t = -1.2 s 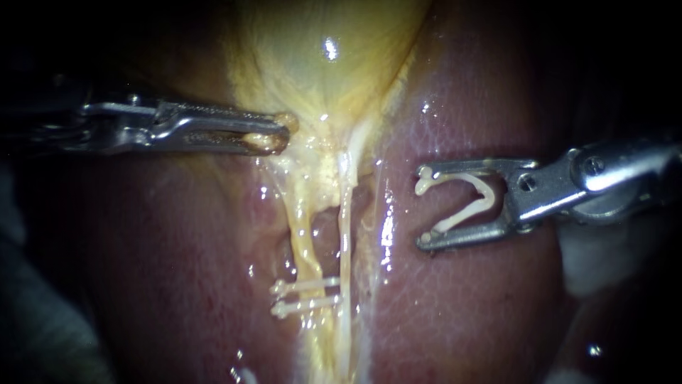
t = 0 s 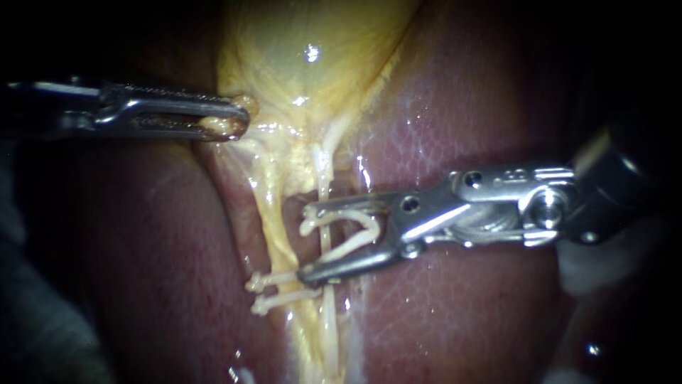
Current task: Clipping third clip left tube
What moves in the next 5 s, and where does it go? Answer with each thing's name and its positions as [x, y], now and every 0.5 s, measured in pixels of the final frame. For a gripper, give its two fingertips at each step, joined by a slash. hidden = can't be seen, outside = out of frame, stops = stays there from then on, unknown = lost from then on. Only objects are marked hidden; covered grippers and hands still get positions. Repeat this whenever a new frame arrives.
white surgical clip: [339, 237] [319, 236] [299, 235] [279, 235] [273, 226] [276, 237] [262, 243] [248, 237] [253, 241] [261, 247] [269, 254]
yellow duct tube: [283, 261] [280, 261] [276, 260] [272, 259] [270, 254] [272, 261] [263, 262] [251, 260] [258, 260] [269, 262] [279, 263]
right gripper: [306, 209]/[299, 275] [285, 213]/[281, 271] [265, 217]/[263, 266] [244, 221]/[245, 261] [237, 213]/[237, 253] [241, 226]/[243, 265] [227, 231]/[228, 271] [215, 225]/[213, 264] [220, 228]/[218, 267] [228, 232]/[227, 272] [237, 237]/[237, 277]

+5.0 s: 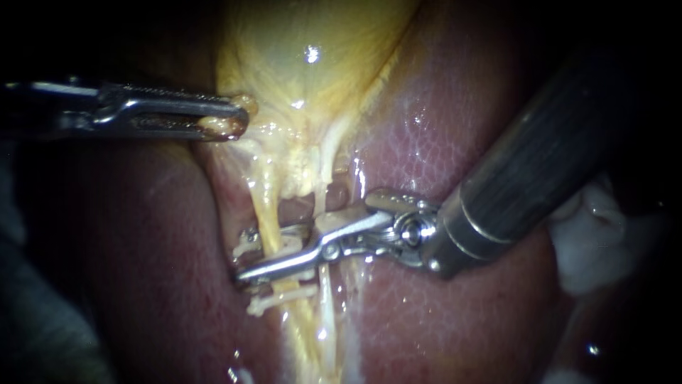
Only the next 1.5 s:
white surgical clip: [269, 254] [263, 258] [257, 249] [259, 229]
right gripper: [237, 237]/[237, 277] [228, 243]/[232, 283] [219, 235]/[224, 277] [216, 217]/[223, 257]

